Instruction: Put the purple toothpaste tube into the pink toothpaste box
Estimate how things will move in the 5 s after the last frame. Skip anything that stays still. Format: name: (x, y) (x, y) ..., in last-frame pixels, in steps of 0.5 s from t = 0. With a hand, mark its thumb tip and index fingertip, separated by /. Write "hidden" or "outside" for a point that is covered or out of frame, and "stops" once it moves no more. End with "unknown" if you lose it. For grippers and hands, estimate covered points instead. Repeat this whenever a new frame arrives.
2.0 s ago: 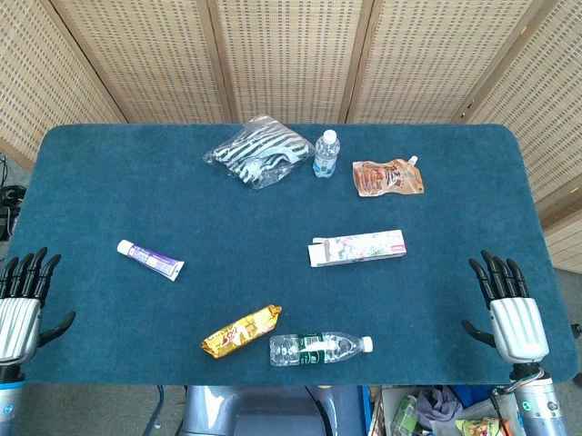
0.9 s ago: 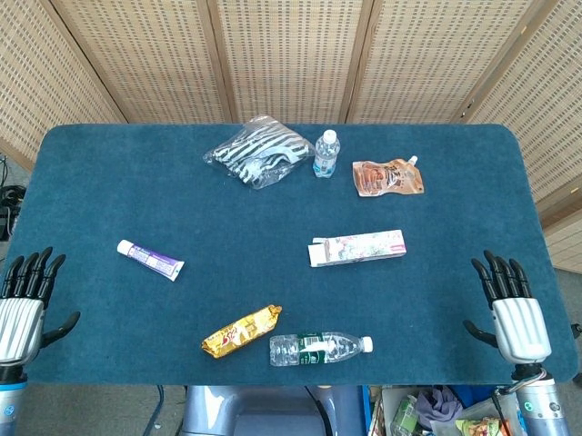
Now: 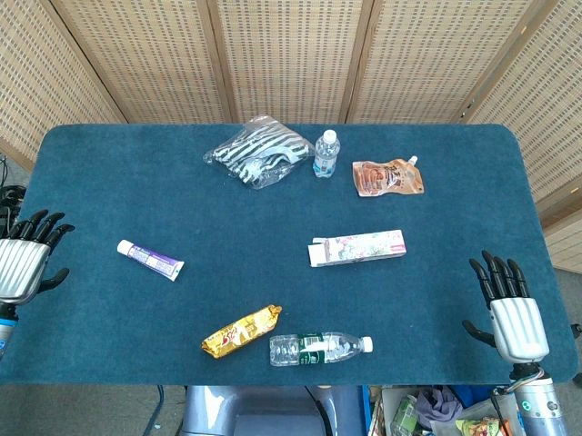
purple toothpaste tube: (151, 260) (151, 260) (151, 260) (151, 260) (151, 260) (149, 265) (155, 253) (145, 241) (142, 237) (146, 237) (147, 238)
left robot hand: (68, 270)/(74, 227) (78, 257)/(88, 221) (109, 259)/(122, 225) (120, 265)/(134, 232) (131, 266)/(146, 233) (130, 270)/(145, 249) (135, 260)/(145, 237) (126, 250)/(128, 231) (123, 247)/(122, 229) (127, 247)/(126, 230) (128, 248)/(127, 231)
right robot hand: (463, 322)/(470, 260) (463, 321)/(470, 260) (466, 320)/(473, 259) (468, 319)/(477, 257) (468, 318)/(477, 257) (468, 318)/(477, 257) (467, 318)/(476, 257) (448, 311)/(451, 249) (414, 298)/(405, 238) (380, 288)/(360, 235) (364, 282)/(345, 235)

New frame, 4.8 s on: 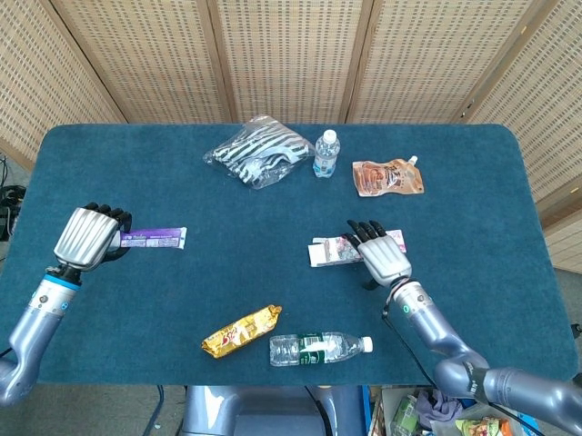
purple toothpaste tube: (147, 238) (146, 239) (146, 240) (151, 239) (175, 246) (211, 258) (232, 268) (238, 269) (242, 268) (249, 269) (255, 271)
pink floral toothpaste box: (357, 248) (359, 250) (361, 254) (360, 262) (341, 263) (325, 266) (320, 269) stops
left robot hand: (128, 248)/(127, 231) (128, 249)/(127, 232) (128, 250)/(127, 233) (133, 249)/(131, 233) (156, 256)/(154, 239) (190, 268)/(189, 250) (213, 278)/(214, 259) (221, 279)/(220, 261) (225, 280)/(224, 261) (231, 282)/(231, 263) (236, 282)/(236, 264)
right robot hand: (365, 285)/(344, 235) (363, 278)/(347, 235) (361, 272)/(351, 237) (356, 275)/(351, 243) (340, 277)/(337, 244) (325, 281)/(324, 245) (318, 284)/(318, 248) (315, 285)/(316, 249) stops

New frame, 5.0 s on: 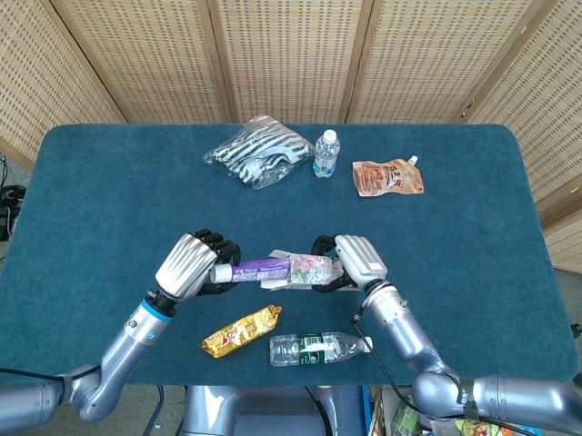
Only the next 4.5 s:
purple toothpaste tube: (255, 271) (266, 271) (281, 267) (297, 263) hidden hidden hidden hidden hidden hidden
pink floral toothpaste box: (317, 272) (317, 272) (318, 269) (321, 267) (329, 261) (358, 260) (404, 271) (422, 287) (419, 295) (417, 297)
left robot hand: (236, 282)/(236, 264) (248, 285)/(248, 267) (260, 282)/(263, 263) (266, 271)/(280, 246) (255, 265)/(272, 234) (218, 265)/(234, 225) (161, 276)/(169, 228) (132, 294)/(132, 246) (115, 299)/(111, 250) (89, 303)/(77, 252)
right robot hand: (313, 288)/(313, 253) (311, 287)/(311, 252) (309, 284)/(312, 248) (310, 281)/(315, 243) (322, 274)/(329, 237) (352, 271)/(361, 237) (397, 281)/(407, 251) (418, 300)/(426, 270) (412, 311)/(421, 262) (417, 312)/(419, 254)

